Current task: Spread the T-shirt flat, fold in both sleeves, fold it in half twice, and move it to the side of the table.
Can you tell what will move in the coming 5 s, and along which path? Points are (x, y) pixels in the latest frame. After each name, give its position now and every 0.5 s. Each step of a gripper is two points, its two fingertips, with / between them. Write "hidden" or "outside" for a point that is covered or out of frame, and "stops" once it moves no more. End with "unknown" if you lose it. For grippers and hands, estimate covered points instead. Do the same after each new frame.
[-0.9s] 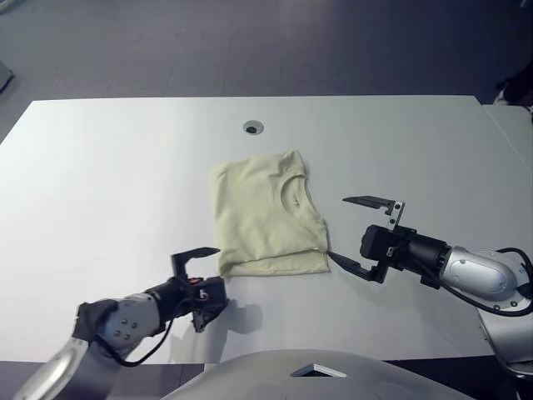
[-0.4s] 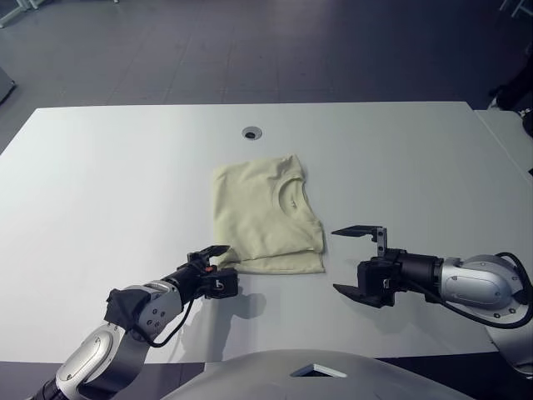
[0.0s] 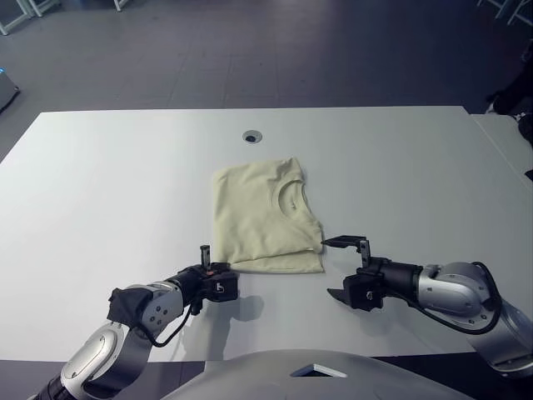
pale yellow T-shirt: (265, 218) (266, 231) (264, 238) (267, 243) (271, 248) (276, 249) (281, 250) (278, 239) (278, 225) (279, 219) (280, 216)
left gripper: (231, 265)/(232, 269) (242, 288)/(242, 292) (239, 297)/(240, 300) (239, 301)/(239, 305) (237, 300)/(237, 303) (232, 275)/(233, 279) (227, 249)/(229, 254) (228, 212)/(231, 217) (234, 188)/(236, 193) (231, 151)/(238, 165) (200, 117)/(226, 133)
right gripper: (321, 242)/(326, 289) (311, 235)/(317, 281) (316, 242)/(327, 276) (324, 259)/(330, 275) (331, 271)/(332, 274) (334, 263)/(334, 267) (338, 256)/(336, 261) (325, 226)/(322, 229) (321, 214)/(319, 217) (327, 189)/(323, 198) (306, 168)/(300, 189)

